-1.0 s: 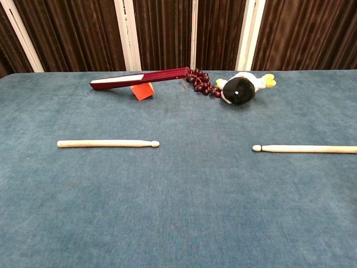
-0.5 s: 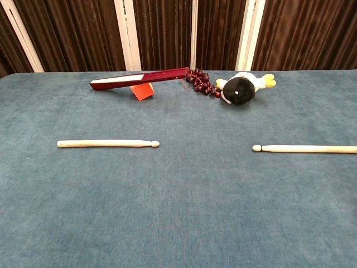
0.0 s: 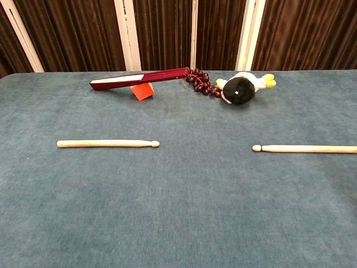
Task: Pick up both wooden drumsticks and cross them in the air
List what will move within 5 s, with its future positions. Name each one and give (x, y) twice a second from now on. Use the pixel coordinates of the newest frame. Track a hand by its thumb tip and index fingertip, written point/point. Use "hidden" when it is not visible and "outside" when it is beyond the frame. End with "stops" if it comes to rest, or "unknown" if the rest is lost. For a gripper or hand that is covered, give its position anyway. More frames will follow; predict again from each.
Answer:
wooden drumstick: (108, 143) (108, 143) (108, 143) (108, 143) (108, 143) (108, 143) (108, 143) (108, 143) (108, 143) (107, 143) (113, 129)
wooden drumstick: (306, 149) (306, 149) (306, 149) (306, 149) (307, 150) (302, 139) (297, 126) (298, 122) (300, 123) (301, 123) (301, 120)
left robot hand: outside outside outside outside outside outside outside (49, 131)/(52, 116) (71, 142)/(73, 129) (86, 150)/(81, 140) (98, 141)/(89, 131)
right robot hand: outside (341, 145)/(325, 121) (322, 150)/(313, 135) (326, 152)/(320, 141) (330, 156)/(329, 146) (324, 149)/(325, 139) (319, 138)/(320, 128) (319, 133)/(321, 124) (321, 133)/(322, 124) (322, 133)/(324, 123) (321, 130)/(323, 120)

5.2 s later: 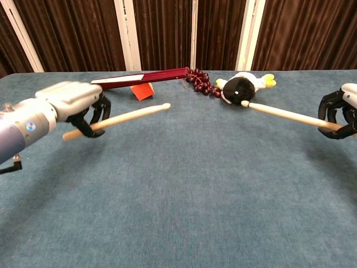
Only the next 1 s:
wooden drumstick: (117, 120) (151, 76) (185, 59)
wooden drumstick: (300, 118) (285, 89) (256, 64)
left robot hand: (103, 132)/(93, 123) (131, 92)/(120, 80) (162, 75)/(149, 64)
right robot hand: (320, 129)/(322, 119) (306, 102)/(309, 91) (280, 80)/(284, 68)

